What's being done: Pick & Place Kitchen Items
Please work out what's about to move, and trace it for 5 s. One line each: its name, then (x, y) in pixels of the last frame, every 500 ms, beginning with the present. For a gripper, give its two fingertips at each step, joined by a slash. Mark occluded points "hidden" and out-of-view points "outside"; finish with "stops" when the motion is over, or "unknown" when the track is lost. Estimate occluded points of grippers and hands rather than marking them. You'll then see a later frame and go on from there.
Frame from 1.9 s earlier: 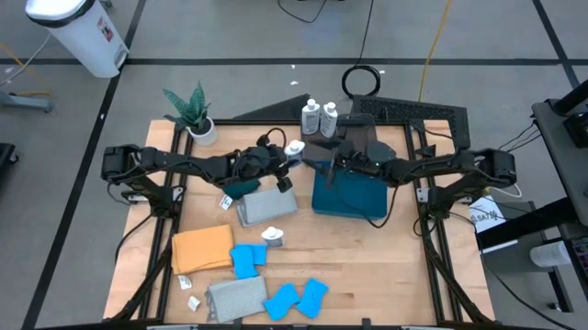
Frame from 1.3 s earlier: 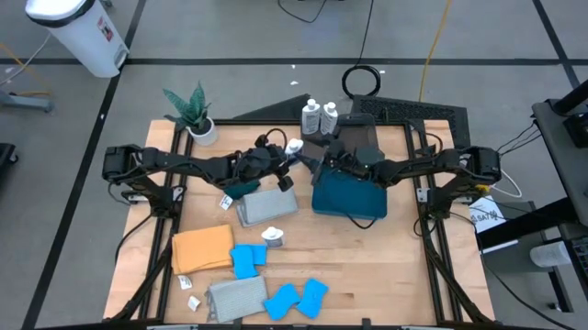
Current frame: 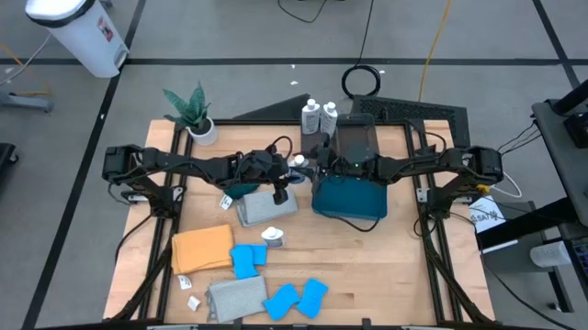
white bottle with blue label: (298, 170) (303, 167) (322, 147) (327, 139) (329, 139) stops
robot's left gripper: (298, 170)/(299, 177) (297, 167)/(300, 175) (295, 161)/(302, 179) (295, 160)/(303, 179) (296, 160)/(302, 178) (296, 160)/(302, 179) (296, 161)/(302, 178) (296, 161)/(302, 178) (296, 161)/(302, 179) (286, 164)/(291, 184) (254, 204)/(256, 222)
robot's right gripper: (291, 163)/(293, 154) (297, 161)/(298, 155) (322, 135)/(325, 131) (326, 125)/(329, 121) (326, 126)/(329, 123) (327, 126)/(330, 122) (327, 125)/(330, 121) (325, 126)/(331, 120) (328, 125)/(337, 115) (338, 125)/(349, 115) (339, 127)/(349, 117)

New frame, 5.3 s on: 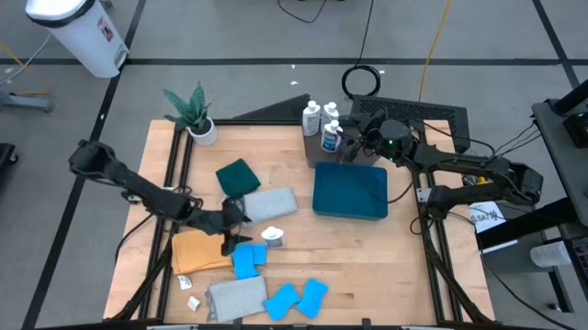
white bottle with blue label: (273, 237) (274, 235) (274, 233) (275, 226) (272, 200) (257, 178) (232, 163) (229, 160) (255, 172) (281, 182) (289, 188)
robot's left gripper: (253, 222)/(253, 240) (267, 231)/(265, 249) (275, 228)/(274, 246) (281, 228)/(281, 236) (280, 197)/(281, 206) (263, 176)/(266, 183) (232, 158)/(237, 163) (226, 153)/(232, 157) (260, 175)/(264, 180) (286, 182)/(288, 189) (293, 189)/(294, 197)
robot's right gripper: (338, 127)/(348, 116) (338, 127)/(348, 116) (338, 127)/(348, 117) (338, 127)/(348, 117) (338, 127)/(348, 117) (338, 128)/(348, 117) (338, 127)/(348, 117) (338, 127)/(348, 116) (331, 139)/(337, 127) (313, 156)/(317, 142) (299, 173)/(299, 159)

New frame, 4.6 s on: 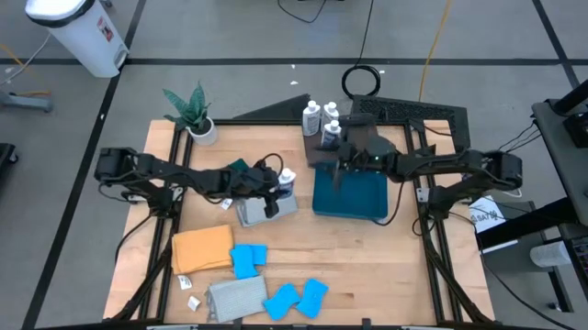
white bottle with blue label: (286, 183) (289, 190) (290, 190) (294, 193) (296, 194) (295, 193) (295, 193) (303, 177) (312, 157) (319, 141) (318, 139)
robot's left gripper: (287, 184)/(289, 191) (295, 190)/(296, 197) (296, 190)/(297, 197) (299, 192)/(301, 199) (301, 193)/(303, 200) (301, 193)/(302, 200) (300, 191)/(301, 199) (294, 184)/(299, 205) stops
robot's right gripper: (310, 161)/(312, 147) (297, 178)/(297, 163) (295, 186)/(294, 172) (295, 187)/(294, 172) (295, 188)/(293, 174) (288, 186)/(288, 174) (289, 184)/(289, 179) (297, 179)/(297, 173) (318, 144)/(320, 140) (317, 127)/(320, 123) (311, 126)/(314, 122)

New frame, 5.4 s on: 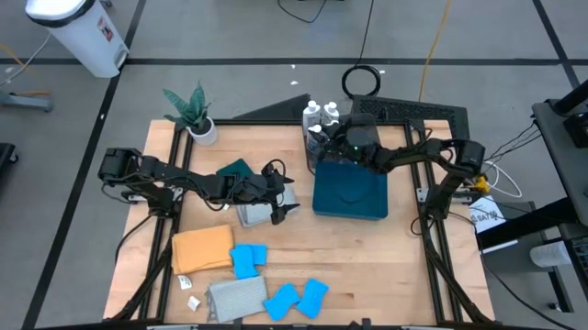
robot's left gripper: (294, 181)/(300, 204) (294, 181)/(300, 204) (293, 182)/(298, 205) (282, 189)/(287, 211) (284, 200)/(289, 218) (286, 208)/(287, 228) (255, 177)/(266, 196) (225, 154)/(240, 168) (224, 161)/(238, 172) (223, 169)/(236, 182) (229, 175)/(237, 184)
robot's right gripper: (310, 127)/(314, 123) (308, 128)/(315, 122) (310, 134)/(317, 125) (324, 147)/(329, 136) (329, 148)/(334, 137) stops

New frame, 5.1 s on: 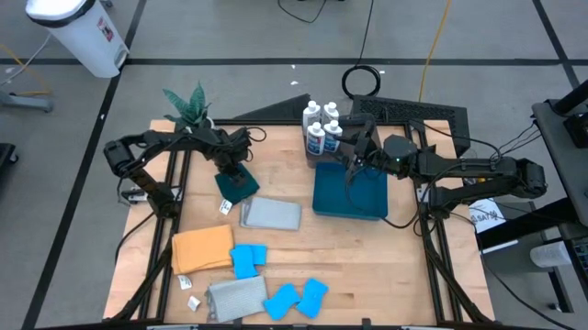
dark green folded cloth: (236, 184) (246, 179) (256, 174) (267, 172) (279, 183) (282, 183) (293, 176) (308, 179) (324, 184) (340, 190) (345, 190)
robot's left gripper: (230, 175)/(236, 183) (238, 177)/(238, 178) (248, 163)/(248, 164) (266, 166)/(266, 167) (274, 175)/(274, 176) (276, 177)/(276, 178) (268, 159)/(274, 169) (266, 153)/(275, 170) (265, 147)/(274, 164) (267, 151)/(276, 168) (270, 157)/(278, 174)
robot's right gripper: (328, 148)/(334, 136) (328, 148)/(334, 136) (327, 149)/(332, 137) (314, 162)/(318, 148) (285, 179)/(287, 162) (280, 182)/(281, 172) (294, 173)/(294, 173) (329, 178)/(329, 178) (342, 186)/(342, 186) (348, 191)/(349, 190) (345, 192)/(353, 182)

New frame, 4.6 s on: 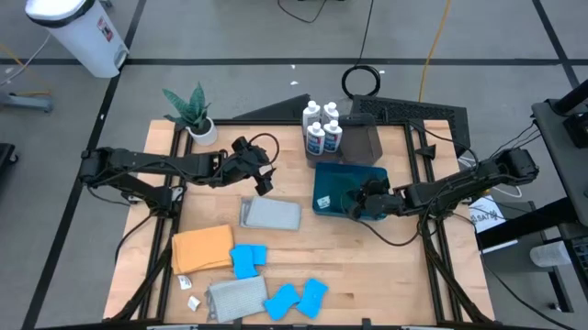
gray folded cloth: (270, 214) (270, 214) (270, 214) (270, 214) (271, 217) (272, 222) (271, 221) (271, 221) (277, 222) (287, 226) (289, 235)
robot's left gripper: (267, 151)/(276, 168) (270, 158)/(278, 174) (270, 158)/(278, 175) (271, 193)/(272, 210) (277, 209)/(277, 226) (274, 208)/(274, 226) (244, 222)/(245, 241) (272, 218)/(270, 237) (274, 212)/(276, 229) (291, 227)/(289, 244) (297, 234)/(294, 251)
robot's right gripper: (348, 192)/(351, 189) (345, 190)/(354, 179) (349, 180)/(357, 170) (343, 185)/(349, 175) (343, 185)/(348, 174) (341, 182)/(346, 171) (340, 181)/(345, 170) (340, 181)/(345, 170) (340, 181)/(345, 170) (338, 186)/(342, 175) (329, 191)/(332, 179)

